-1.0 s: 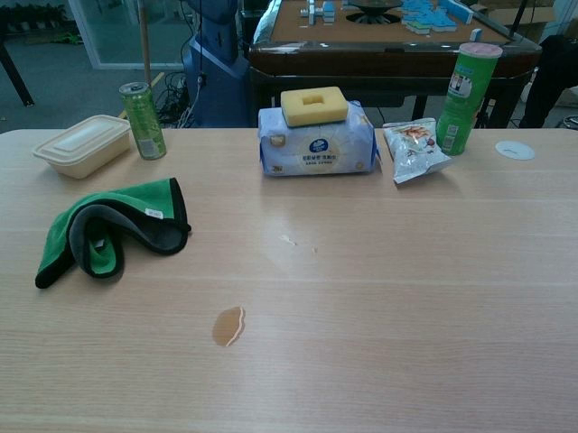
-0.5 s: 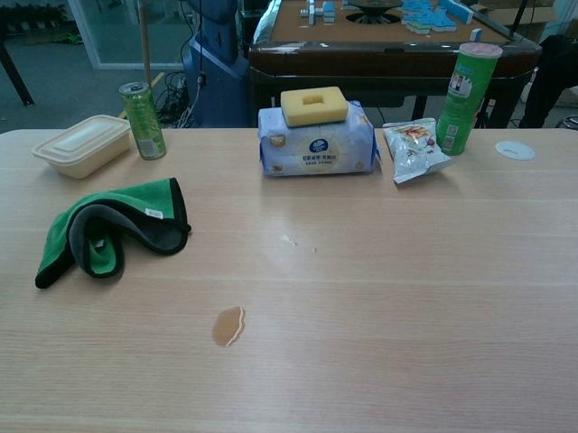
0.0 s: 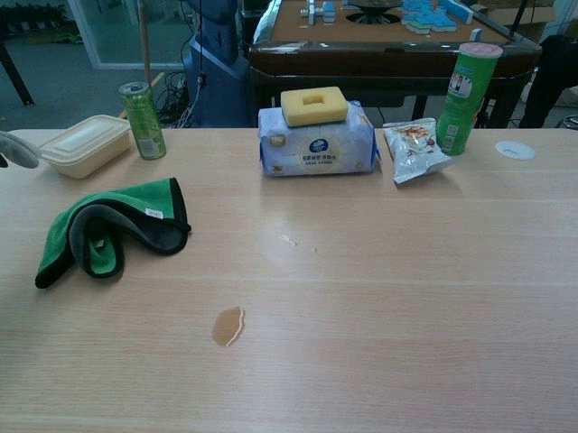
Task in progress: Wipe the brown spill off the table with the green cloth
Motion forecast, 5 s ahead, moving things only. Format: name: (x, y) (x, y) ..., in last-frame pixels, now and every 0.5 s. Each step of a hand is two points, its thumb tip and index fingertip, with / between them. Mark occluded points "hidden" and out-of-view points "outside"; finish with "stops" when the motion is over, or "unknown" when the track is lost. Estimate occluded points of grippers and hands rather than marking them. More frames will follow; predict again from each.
green and grey cloth: (115, 228) (115, 228) (115, 228) (110, 234) (88, 250) (132, 276) (197, 336) (205, 349) (189, 308) (191, 301) (230, 361)
five-fingered robot hand: (0, 231)/(37, 165) (50, 223)/(111, 157) (66, 231)/(125, 175) (80, 247)/(125, 207) (96, 255)/(102, 231) (127, 274)/(139, 244) (204, 344)/(219, 309) (231, 354)/(242, 320) (216, 300)/(224, 269) (221, 308)/(228, 278) (254, 375)/(268, 341)

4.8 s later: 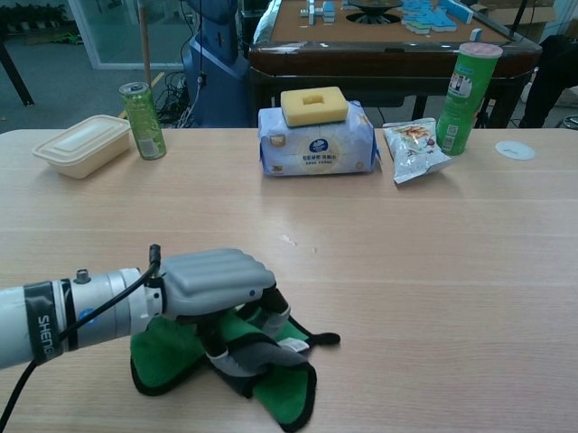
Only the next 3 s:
green and grey cloth: (230, 358) (230, 366) (203, 285) (175, 219) (154, 204) (152, 222) (152, 222)
five-fingered robot hand: (253, 372)/(266, 337) (256, 380)/(271, 345) (222, 277)/(228, 243) (184, 200)/(186, 168) (154, 176)/(165, 129) (122, 169)/(145, 91) outside

